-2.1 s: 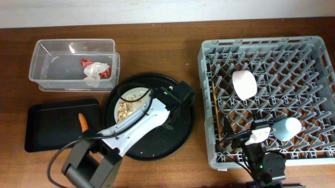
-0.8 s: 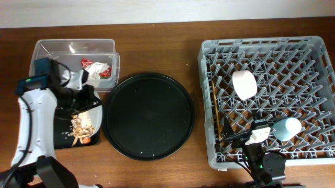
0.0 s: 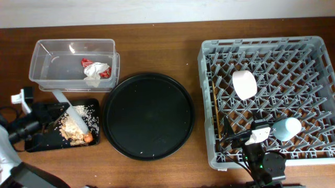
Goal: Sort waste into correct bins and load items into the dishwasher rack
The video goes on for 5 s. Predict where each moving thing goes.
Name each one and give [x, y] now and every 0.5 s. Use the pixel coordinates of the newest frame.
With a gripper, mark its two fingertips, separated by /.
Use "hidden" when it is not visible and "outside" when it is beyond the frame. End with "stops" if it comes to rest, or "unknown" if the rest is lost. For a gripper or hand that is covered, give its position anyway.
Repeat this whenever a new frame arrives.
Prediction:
grey plate: [71, 111] [68, 109] [71, 107] [136, 45] [210, 52] [216, 73] [220, 81] stops
left gripper: [65, 108]/[70, 104] [63, 107]/[68, 103] [71, 101]/[75, 103] [140, 62]/[143, 65] [209, 68]/[214, 70] [218, 74]/[223, 77] [192, 70]/[203, 77] [149, 91]/[146, 115] [83, 110]/[109, 113] [79, 112]/[110, 116] [93, 121]/[124, 125]

